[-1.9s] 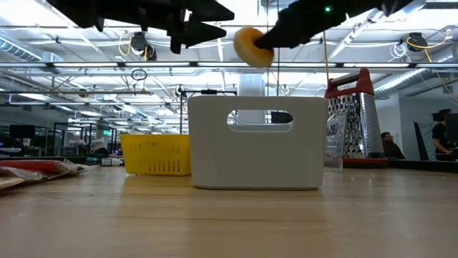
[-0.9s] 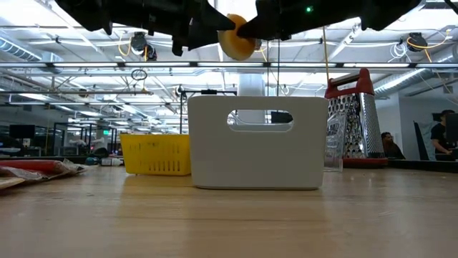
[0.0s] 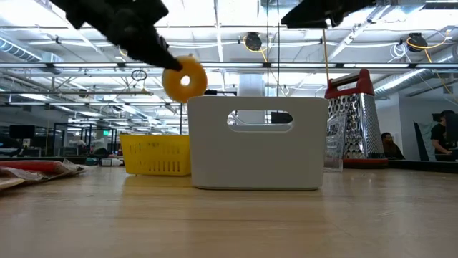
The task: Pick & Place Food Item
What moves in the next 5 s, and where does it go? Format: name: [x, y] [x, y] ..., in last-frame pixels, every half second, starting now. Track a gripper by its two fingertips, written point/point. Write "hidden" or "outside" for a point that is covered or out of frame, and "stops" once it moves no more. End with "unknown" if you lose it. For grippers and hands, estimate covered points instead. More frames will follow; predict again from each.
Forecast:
orange toy donut: [185, 80] [180, 115] [182, 137] hidden hidden [182, 135] stops
yellow plastic basket: [167, 154] [167, 154] [170, 153] [173, 146] [175, 145] [177, 152] stops
robot's left gripper: [182, 68]/[182, 68] [179, 104]/[179, 104] [184, 131]/[183, 131] [183, 137]/[182, 136] [184, 135]/[183, 135] [182, 130]/[180, 128] [179, 110]/[177, 107] [180, 93]/[179, 88] [173, 59]/[174, 51] [127, 91]/[137, 89] [97, 132]/[111, 135]
robot's right gripper: [283, 21]/[288, 25] [289, 33]/[293, 37] [289, 33]/[293, 36] [289, 33]/[293, 37] [289, 33]/[293, 37] [289, 34]/[293, 37] [289, 34]/[293, 38] stops

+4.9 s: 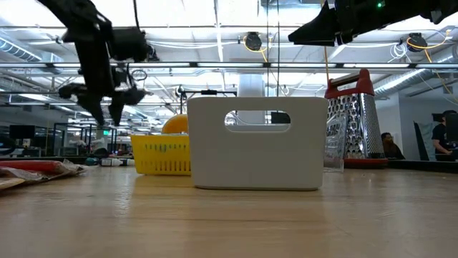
dark marker with blue cap: [92, 161] [92, 161] [92, 161] [92, 161] [92, 161] [92, 161] [126, 124] [173, 79] [225, 38] [238, 32] [239, 33]
robot's left gripper: [104, 125]/[118, 127] [82, 144]/[96, 149] [80, 159]/[94, 164] [83, 163]/[97, 167] [81, 165]/[93, 168] [85, 166]/[89, 167] [105, 139]/[107, 139] [181, 66]/[182, 64] [232, 30]/[232, 27] [242, 34]/[242, 32] [241, 36]/[241, 34]
robot's right gripper: [290, 38]/[293, 41] [290, 39]/[294, 42] [290, 40]/[294, 42] [290, 40]/[294, 43] [290, 40]/[294, 43] [290, 40]/[294, 43] [290, 40]/[294, 43] [288, 28]/[289, 35] [274, 20]/[276, 30] [255, 4]/[253, 20] [242, 10]/[241, 26]

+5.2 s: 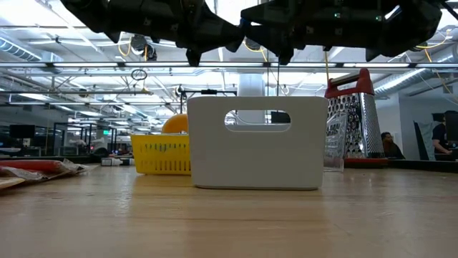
dark marker with blue cap: [238, 34] [238, 33] [239, 27] [253, 30] [266, 56] [269, 72] [272, 66] [263, 71] [265, 68] [283, 74] [294, 80]
robot's left gripper: [241, 36]/[241, 34] [241, 36]/[242, 33] [241, 40]/[241, 27] [224, 34]/[222, 9] [183, 22]/[179, 5] [169, 75]/[171, 62] [160, 94]/[165, 81] stops
robot's right gripper: [241, 16]/[241, 30] [241, 22]/[241, 27] [242, 18]/[242, 23] [255, 15]/[254, 19] [267, 58]/[267, 60] [268, 64]/[269, 65] [269, 56]/[268, 59] [262, 65]/[259, 68] [264, 53]/[260, 57] [276, 71]/[271, 75] [291, 69]/[283, 73]

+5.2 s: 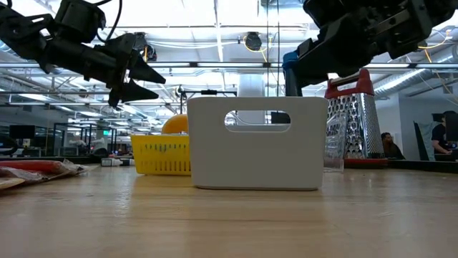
white marker with black cap: [111, 162] [111, 162] [111, 162] [111, 162] [111, 162] [112, 162] [113, 163] [114, 163] [115, 163] [119, 156] [146, 96]
robot's left gripper: [160, 95]/[166, 80] [160, 95]/[166, 80] [135, 120]/[149, 112] [101, 145]/[119, 144] [99, 164]/[117, 167] [107, 165]/[120, 169] [109, 171]/[121, 172] [114, 166]/[128, 164] [115, 164]/[124, 163] [117, 162]/[124, 162] [153, 111]/[156, 106]
robot's right gripper: [292, 68]/[283, 73] [295, 71]/[280, 80] [292, 61]/[275, 73] [287, 62]/[273, 72] [287, 62]/[273, 72] [287, 62]/[273, 72] [287, 63]/[273, 72] [286, 63]/[274, 72] [286, 63]/[274, 72] [286, 63]/[274, 72] [278, 44]/[266, 54]

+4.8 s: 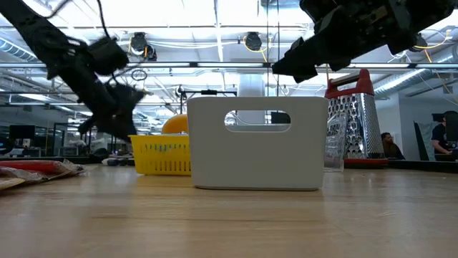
white marker with black cap: [130, 137] [172, 36] hidden hidden [228, 5] [228, 11] [226, 14] [226, 15] [233, 31] [247, 59] [264, 90]
robot's left gripper: [135, 141]/[140, 139] [171, 40]/[169, 34] [181, 2]/outside [216, 10]/[213, 2] [224, 12]/[221, 5] [223, 19]/[222, 12] [223, 19]/[221, 13] [223, 20]/[222, 12] [224, 20]/[222, 13] [219, 15]/outside [196, 39]/[204, 23]
robot's right gripper: [284, 58]/[271, 68] [257, 26]/[253, 36] outside outside/[230, 15] outside/[229, 10] outside/[229, 6] [229, 1]/[229, 7] [229, 2]/[229, 8] [229, 3]/[229, 8] [232, 4]/[230, 9] [265, 83]/[262, 86]

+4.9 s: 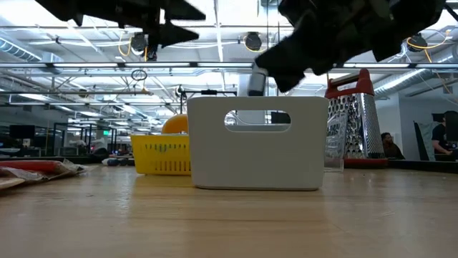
white marker with black cap: [258, 80] [282, 118] hidden hidden hidden hidden hidden hidden hidden hidden hidden
white marker with blue cap: [110, 162] [110, 162] [110, 162] [110, 162] [110, 162] [103, 162] [101, 162] [101, 162] [102, 162] [102, 160] [99, 154]
robot's left gripper: [199, 33]/[205, 15] [193, 48]/[202, 34] [172, 82]/[187, 74] [118, 132]/[139, 133] [103, 156]/[124, 160] [101, 161]/[121, 166] [83, 161]/[104, 169] [82, 163]/[101, 169] [92, 165]/[102, 168] [96, 166]/[102, 167] [110, 145]/[115, 145]
robot's right gripper: [255, 65]/[252, 69] [277, 93]/[271, 99] [270, 64]/[255, 83] [240, 39]/[233, 57] [240, 44]/[233, 61] [244, 48]/[236, 65] [245, 52]/[237, 68] [247, 52]/[238, 69] [247, 54]/[238, 71] [247, 55]/[239, 71] [248, 58]/[240, 74]

